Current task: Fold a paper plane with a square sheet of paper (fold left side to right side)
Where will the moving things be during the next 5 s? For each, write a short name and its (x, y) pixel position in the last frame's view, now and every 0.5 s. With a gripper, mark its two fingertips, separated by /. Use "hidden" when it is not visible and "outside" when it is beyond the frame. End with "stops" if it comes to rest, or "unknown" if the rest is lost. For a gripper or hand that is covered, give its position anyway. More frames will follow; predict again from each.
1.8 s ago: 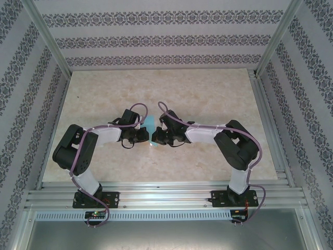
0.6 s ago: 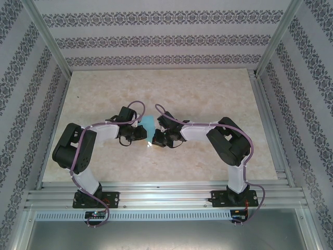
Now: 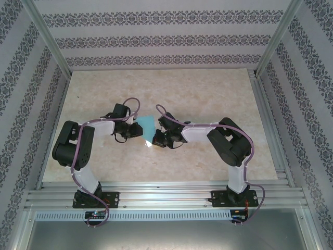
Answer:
robot's left gripper: (140, 134)/(142, 134) (132, 129)/(134, 129) (144, 132)/(145, 132) (146, 136)/(147, 136) (146, 136)/(147, 135) (146, 136)/(147, 135) (145, 133)/(148, 132) (131, 126)/(138, 122) (135, 132)/(141, 127) (139, 134)/(143, 130) (141, 133)/(143, 131)
robot's right gripper: (154, 145)/(154, 145) (155, 146)/(155, 146) (155, 146)/(155, 146) (154, 146)/(155, 146) (150, 143)/(150, 143) (159, 150)/(159, 150) (165, 143)/(168, 144) (153, 133)/(156, 133) (156, 134)/(158, 134) stops

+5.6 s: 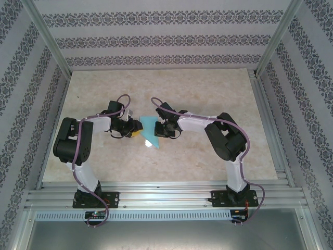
robot's left gripper: (140, 133)/(143, 130) (140, 131)/(144, 128) (144, 128)/(144, 128) (144, 128)/(144, 128) (145, 128)/(145, 128) (145, 127)/(145, 127) (146, 126)/(146, 126) (144, 127)/(147, 125) (150, 127)/(152, 126) stops
robot's right gripper: (157, 135)/(158, 135) (157, 135)/(159, 135) (156, 134)/(159, 135) (152, 137)/(158, 136) (151, 140)/(156, 138) (153, 141)/(157, 139) (155, 140)/(155, 139) (156, 138)/(156, 138) (155, 139)/(155, 139) (155, 140)/(159, 138) (157, 141)/(161, 139)

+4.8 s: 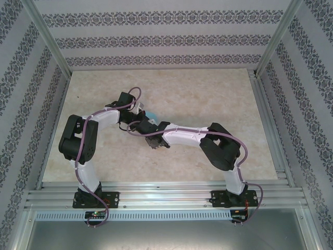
robot's left gripper: (151, 126)/(151, 126) (150, 126)/(150, 126) (150, 126)/(150, 126) (150, 127)/(150, 127) (150, 127)/(150, 127) (151, 128)/(151, 128) (152, 128)/(152, 128) (153, 125)/(153, 125) (151, 125)/(151, 125) (151, 126)/(151, 126) (138, 116)/(146, 111)

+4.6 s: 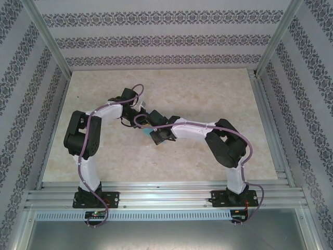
robot's left gripper: (150, 126)/(152, 124) (136, 114)/(144, 109) (148, 132)/(149, 132) (150, 133)/(150, 133) (152, 134)/(152, 134) (152, 134)/(152, 134) (152, 133)/(152, 133) (152, 133)/(152, 133) (150, 134)/(153, 132) (151, 135)/(153, 134) (154, 136)/(157, 134)
robot's right gripper: (158, 136)/(158, 136) (159, 142)/(159, 142) (161, 145)/(161, 145) (162, 144)/(162, 144) (162, 142)/(162, 142) (163, 141)/(165, 140) (163, 141)/(163, 141) stops

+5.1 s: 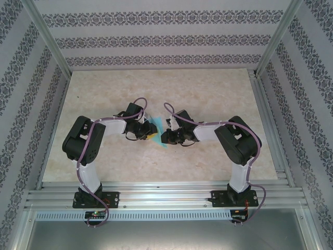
robot's right gripper: (161, 141)/(162, 142) (165, 133)/(167, 134) (165, 137)/(165, 137) (163, 139)/(164, 139) (163, 138)/(167, 138) (163, 144)/(168, 142) (165, 145)/(168, 144) (165, 146)/(168, 145) (165, 145)/(168, 143) (166, 144)/(166, 144) (164, 143)/(170, 141)

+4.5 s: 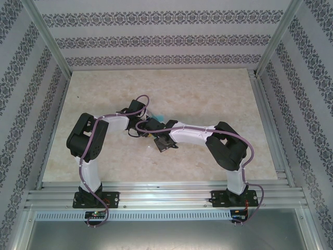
robot's right gripper: (166, 144)/(166, 144) (164, 143)/(170, 140) (162, 140)/(167, 138) (164, 143)/(167, 141) (166, 143)/(167, 143) (165, 144)/(168, 143) (167, 134)/(168, 134) (165, 135)/(165, 135) (162, 135)/(162, 135) (163, 133)/(164, 134) (162, 128)/(167, 129)

